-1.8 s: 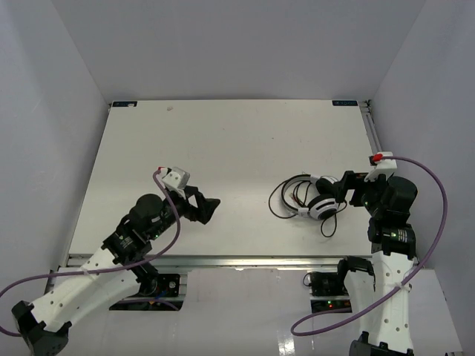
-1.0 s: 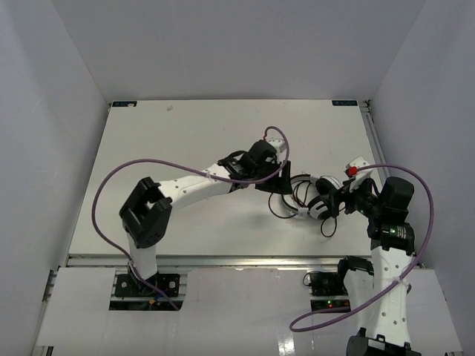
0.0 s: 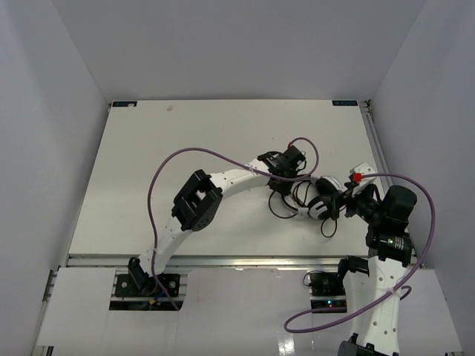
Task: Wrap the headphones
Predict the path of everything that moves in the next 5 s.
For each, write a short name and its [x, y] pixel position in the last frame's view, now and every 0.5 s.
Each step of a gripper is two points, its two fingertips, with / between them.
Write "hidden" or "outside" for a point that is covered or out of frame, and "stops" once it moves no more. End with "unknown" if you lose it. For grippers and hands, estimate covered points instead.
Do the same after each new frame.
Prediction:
white and black headphones: [312, 197] [306, 201] [255, 170] [227, 152] [216, 135] [201, 109] [221, 110] [242, 152] [258, 189] [257, 194] [252, 193]
black headphone cable: [307, 204] [306, 211] [302, 202] [299, 197] [293, 191] [285, 181] [288, 187] [292, 196] [294, 193] [292, 194] [289, 196]
robot's left gripper: [281, 192]/[287, 194] [278, 193]/[278, 193] [212, 157]/[212, 157] [193, 159]/[193, 159] [193, 148]/[193, 148] [179, 133]/[179, 133] [185, 120]/[185, 120] [214, 159]/[214, 159] [233, 182]/[233, 182] [230, 182]/[230, 182] [221, 177]/[221, 177]
robot's right gripper: [322, 197]/[344, 184] [320, 199]/[340, 184] [312, 203]/[323, 177] [281, 200]/[286, 177] [271, 217]/[271, 194] [271, 217]/[271, 209] [274, 196]/[274, 196] [287, 169]/[287, 169] [285, 149]/[286, 149] [289, 146]/[289, 146] [289, 150]/[290, 148]

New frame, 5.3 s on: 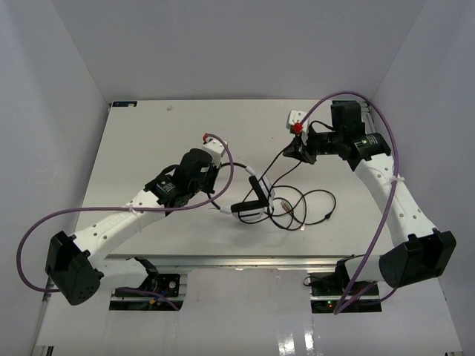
white and black headphones: [243, 192] [235, 186] [232, 185] [254, 193] [267, 187] [274, 179] [278, 176] [281, 164] [282, 137] [262, 100] [238, 75]
black headphone cable: [288, 198] [285, 198] [285, 197] [290, 196] [293, 197] [293, 198] [292, 196] [291, 191] [291, 179] [281, 162] [271, 150]
robot's left gripper: [214, 177]/[214, 177] [204, 174]/[204, 174] [197, 171]/[197, 171] [226, 183]/[226, 183] [234, 171]/[234, 171] [243, 170]/[243, 170] [250, 166]/[250, 166] [252, 164]/[252, 164] [252, 135]/[252, 135] [240, 104]/[240, 104] [208, 90]/[208, 90]
robot's right gripper: [282, 154]/[283, 152] [282, 159]/[282, 157] [284, 155]/[284, 154] [286, 148]/[286, 148] [288, 157]/[288, 157] [280, 157]/[281, 155] [280, 159]/[284, 149] [274, 167]/[279, 148] [266, 178]/[268, 159] [264, 190]/[264, 171] [265, 202]/[266, 183]

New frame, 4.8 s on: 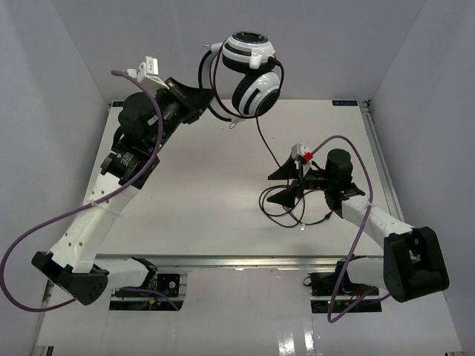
white and black headphones: [242, 77] [233, 74] [231, 99] [233, 127] [239, 149] [246, 167] [251, 180] [255, 188] [255, 188] [258, 182] [261, 155]
black headphone cable: [272, 152] [270, 149] [276, 162] [282, 179] [286, 190] [288, 196] [287, 199] [284, 199] [283, 199] [281, 194] [282, 181]
robot's left gripper: [214, 91]/[214, 91] [205, 89]/[205, 89] [204, 111]/[204, 111] [204, 138]/[204, 138] [210, 155]/[210, 155] [223, 165]/[223, 165] [227, 171]/[227, 171] [232, 177]/[232, 177] [232, 174]/[232, 174] [235, 171]/[235, 171] [236, 147]/[236, 147]
robot's right gripper: [266, 198]/[267, 178] [264, 196]/[265, 187] [280, 158]/[280, 158] [280, 162]/[280, 162] [274, 159]/[274, 159] [274, 154]/[274, 153] [273, 156]/[273, 154] [268, 152]/[269, 150] [268, 158]/[269, 155] [266, 165]/[269, 148] [254, 174]/[259, 154]

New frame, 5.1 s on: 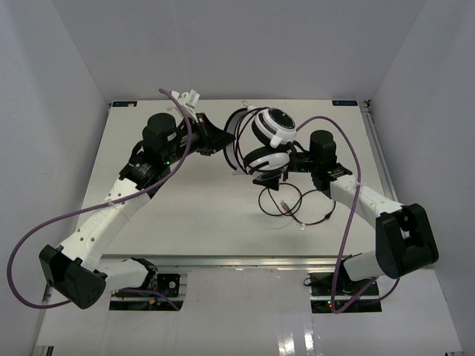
white and black headphones: [261, 144] [256, 119] [245, 115] [233, 113] [239, 137] [255, 166] [260, 177] [260, 182] [261, 181] [264, 179] [267, 147]
black headphone cable: [283, 177] [278, 161] [277, 161] [276, 164] [279, 176] [286, 193] [287, 197] [286, 198] [286, 195] [284, 193] [283, 174]
robot's left gripper: [234, 136]/[234, 136] [224, 119]/[224, 119] [204, 94]/[204, 94] [195, 113]/[195, 113] [208, 149]/[208, 149] [227, 161]/[227, 161] [233, 164]/[233, 164] [234, 169]/[234, 169] [234, 167]/[234, 167] [240, 158]/[240, 158] [238, 136]/[238, 136]
robot's right gripper: [253, 180]/[257, 160] [254, 191]/[255, 171] [260, 201]/[260, 192] [270, 181]/[270, 181] [275, 152]/[275, 151] [276, 146]/[276, 145] [282, 143]/[282, 142] [277, 147]/[278, 144] [278, 154]/[280, 146] [262, 161]/[267, 142] [255, 182]/[256, 166]

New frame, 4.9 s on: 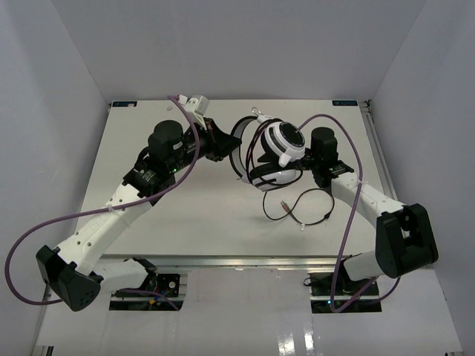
white and black headphones: [269, 154] [255, 103] [243, 80] [234, 74] [232, 77] [236, 85] [230, 87] [235, 117] [240, 132] [247, 148] [252, 160]
black headphone cable: [285, 179] [272, 142] [263, 125] [259, 121] [257, 124] [260, 129] [258, 132] [269, 150] [274, 161] [278, 172] [280, 180]
robot's left gripper: [240, 139]/[240, 139] [222, 101]/[222, 101] [214, 87]/[214, 87] [197, 80]/[197, 80] [198, 86]/[198, 86] [202, 91]/[202, 91] [194, 93]/[194, 93] [204, 119]/[204, 119] [209, 133]/[209, 133] [219, 150]/[219, 150] [227, 160]/[227, 160]
robot's right gripper: [254, 177]/[257, 160] [257, 198]/[256, 183] [258, 200]/[257, 183] [263, 210]/[262, 202] [264, 210]/[264, 196] [262, 200]/[262, 191] [265, 194]/[265, 194] [278, 159]/[278, 159] [283, 149]/[283, 149] [280, 146]/[280, 146] [268, 156]/[268, 155]

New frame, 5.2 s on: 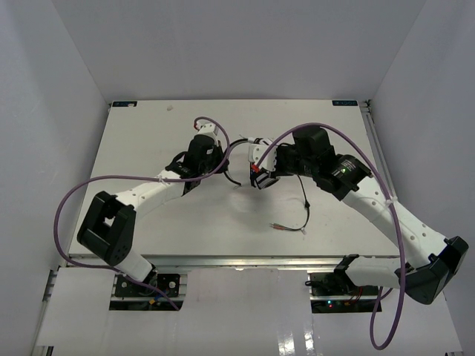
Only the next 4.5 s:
white and black headphones: [254, 163] [257, 167] [267, 175] [268, 172] [265, 171] [271, 158] [273, 147] [270, 127] [264, 113] [262, 108]
black headphone cable: [281, 182] [281, 185] [283, 185] [282, 184] [278, 182] [276, 170] [275, 162] [271, 146] [266, 133] [263, 130]
robot's left gripper: [228, 162]/[228, 162] [230, 165]/[230, 165] [240, 168]/[240, 168] [240, 162]/[240, 162] [235, 160]/[235, 160] [243, 146]/[243, 146] [245, 137]/[245, 137] [236, 109]/[236, 109] [230, 103]/[230, 103] [228, 101]/[228, 101]
robot's right gripper: [267, 158]/[267, 157] [267, 155]/[268, 155] [279, 143]/[279, 143] [288, 145]/[289, 144] [276, 151]/[277, 149] [259, 163]/[260, 155] [260, 178]/[259, 166] [263, 196]/[261, 182] [262, 202]/[259, 191] [256, 201]/[256, 201]

